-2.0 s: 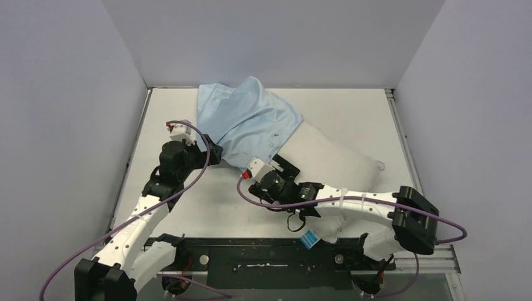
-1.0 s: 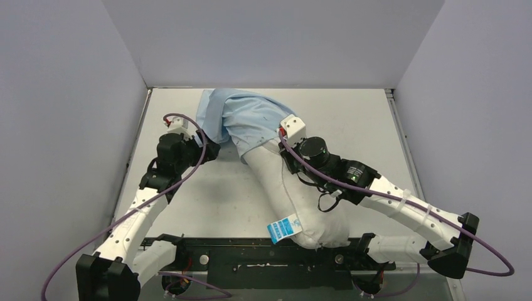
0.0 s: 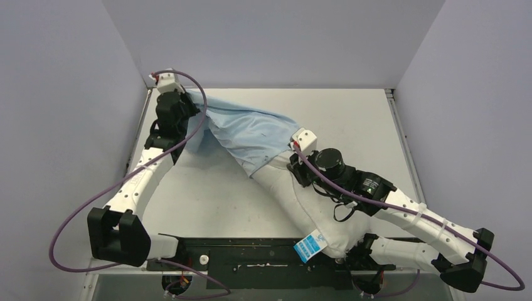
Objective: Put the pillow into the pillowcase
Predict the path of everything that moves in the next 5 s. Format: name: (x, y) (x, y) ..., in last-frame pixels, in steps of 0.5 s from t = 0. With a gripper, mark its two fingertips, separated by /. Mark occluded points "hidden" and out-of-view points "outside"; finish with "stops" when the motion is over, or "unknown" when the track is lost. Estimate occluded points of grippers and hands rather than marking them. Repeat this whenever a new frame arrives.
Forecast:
white pillow: (299, 184) (293, 180) (286, 168) (286, 162) (288, 156) (289, 150) (287, 146) (284, 144) (285, 152) (286, 159) (285, 165)
light blue pillowcase: (244, 131) (233, 127) (240, 121) (240, 115) (237, 110) (232, 111) (226, 112) (220, 114) (222, 123) (224, 132) (224, 138)
robot's left gripper: (189, 97)/(191, 96) (181, 95)/(201, 91) (203, 111)/(223, 112) (227, 142)/(243, 147) (245, 141)/(247, 141) (263, 139)/(265, 140) (268, 139)/(269, 140) (272, 137)/(273, 137) (263, 130)/(264, 131) (263, 111)/(273, 115) (243, 124)/(256, 129)
robot's right gripper: (288, 165)/(291, 163) (279, 163)/(282, 161) (277, 147)/(280, 146) (279, 139)/(281, 138) (281, 135)/(283, 134) (284, 123)/(286, 123) (286, 115)/(288, 116) (276, 120)/(278, 121) (259, 136)/(263, 137) (290, 126)/(309, 129) (283, 140)/(303, 131)

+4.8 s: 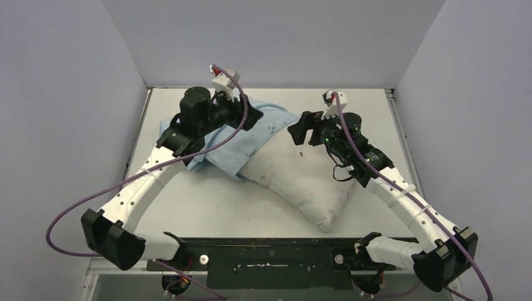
white pillow: (286, 164) (286, 165) (286, 163) (286, 159) (288, 155) (289, 151) stops
light blue pillowcase: (226, 138) (219, 136) (215, 134) (217, 137) (220, 143) (224, 149) (224, 150) (225, 149) (227, 145) (229, 138) (230, 137)
robot's left gripper: (249, 107)/(262, 113) (234, 151)/(249, 155) (245, 160)/(247, 160) (267, 152)/(268, 152) (275, 158)/(280, 160) (233, 156)/(251, 156) (202, 175)/(220, 170) (190, 159)/(192, 159) (176, 116)/(177, 115) (181, 109)/(182, 109) (186, 109)/(188, 109)
robot's right gripper: (288, 128)/(310, 124) (273, 158)/(291, 144) (276, 150)/(278, 149) (277, 132)/(279, 132) (284, 133)/(288, 134) (290, 133)/(308, 134) (286, 138)/(306, 136) (286, 138)/(306, 136) (270, 161)/(285, 159) (253, 179)/(265, 177) (245, 180)/(247, 180)

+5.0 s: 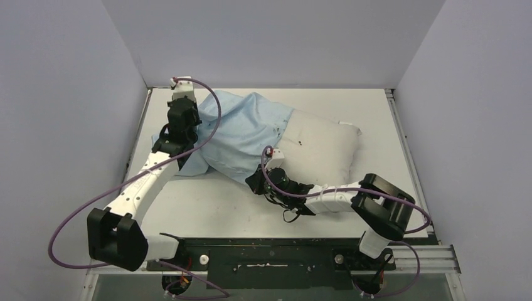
light blue pillowcase: (230, 136) (228, 152) (228, 153) (229, 153) (229, 153) (232, 146) (233, 141) (233, 145) (232, 150) (230, 152) (224, 149)
robot's left gripper: (185, 106)/(187, 106) (176, 83)/(192, 82) (167, 129)/(182, 123) (185, 175)/(193, 168) (195, 189)/(198, 187) (151, 142)/(152, 141) (141, 115)/(148, 109) (172, 103)/(187, 99) (243, 118)/(259, 121) (280, 109)/(295, 113) (301, 108)/(302, 108)
robot's right gripper: (247, 179)/(248, 179) (275, 176)/(277, 176) (275, 173)/(277, 172) (271, 172)/(273, 171) (270, 171)/(272, 171) (273, 171)/(275, 170) (277, 168)/(279, 168) (274, 168)/(279, 167) (295, 139)/(320, 140) (349, 132)/(368, 142) (338, 147)/(348, 153)

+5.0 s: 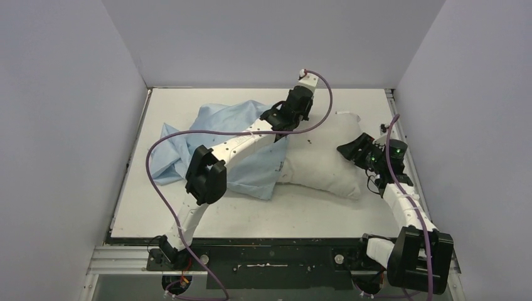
white pillow: (288, 150) (278, 150) (274, 150) (274, 150) (277, 138) (282, 138) (283, 138) (283, 138) (283, 138) (277, 136) (274, 135)
light blue pillowcase: (224, 149) (213, 146) (209, 145) (209, 145) (230, 111) (240, 105) (244, 104) (244, 104) (244, 103) (238, 101) (235, 100)
robot's left gripper: (302, 106)/(303, 106) (306, 100)/(313, 102) (262, 107)/(275, 112) (272, 108)/(274, 108) (303, 112)/(304, 112) (291, 108)/(303, 112) (236, 103)/(249, 103) (211, 142)/(226, 136) (209, 149)/(226, 141) (221, 151)/(233, 142) (230, 147)/(231, 146)
robot's right gripper: (338, 148)/(347, 153) (325, 149)/(335, 154) (325, 149)/(335, 154) (317, 150)/(327, 155) (306, 150)/(315, 155) (308, 146)/(323, 150) (289, 148)/(310, 141) (259, 163)/(278, 144) (271, 155)/(276, 149) (257, 151)/(259, 149) (252, 150)/(254, 148)

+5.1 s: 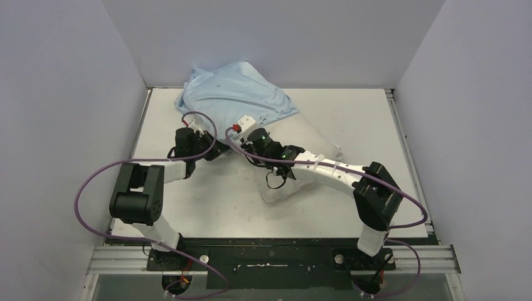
white pillow: (274, 135) (270, 130) (269, 129) (269, 129) (261, 127) (254, 125) (257, 133) (253, 142) (252, 145) (257, 142) (263, 144)
light blue pillowcase: (235, 100) (234, 96) (232, 96) (232, 96) (223, 95) (204, 102) (201, 112) (199, 126) (199, 131) stops
robot's left gripper: (229, 147)/(229, 147) (231, 140)/(233, 139) (214, 148)/(227, 148) (214, 135)/(228, 136) (233, 127)/(234, 128) (241, 138)/(242, 139) (237, 151)/(239, 151) (230, 143)/(243, 145) (247, 132)/(267, 142) (261, 132)/(262, 133) (276, 127)/(277, 128)
robot's right gripper: (252, 149)/(254, 147) (252, 139)/(255, 137) (250, 134)/(253, 133) (249, 134)/(252, 133) (250, 133)/(252, 133) (252, 123)/(254, 123) (245, 134)/(251, 133) (266, 140)/(289, 136) (304, 138)/(327, 142) (314, 142)/(335, 149) (302, 156)/(309, 159)

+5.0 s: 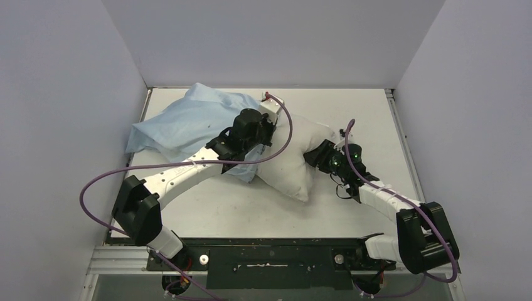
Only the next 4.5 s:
white pillow: (263, 144) (263, 148) (263, 148) (264, 148) (264, 144) (259, 135) (259, 130) (260, 124) (262, 119) (264, 114)
light blue pillowcase: (200, 131) (203, 131) (206, 130) (210, 130) (212, 130) (205, 127) stops
robot's left gripper: (275, 127)/(276, 127) (293, 138)/(295, 139) (291, 139)/(297, 143) (291, 144)/(307, 158) (297, 153)/(299, 155) (290, 120)/(292, 122) (287, 99)/(289, 100) (287, 100)/(288, 102) (282, 99)/(284, 100) (270, 103)/(272, 104)
robot's right gripper: (302, 156)/(310, 159) (297, 157)/(301, 159) (298, 156)/(303, 158) (317, 141)/(334, 151) (327, 145)/(344, 156) (326, 145)/(338, 154) (299, 148)/(307, 155) (277, 139)/(282, 147) (265, 138)/(269, 145) (277, 132)/(277, 133)

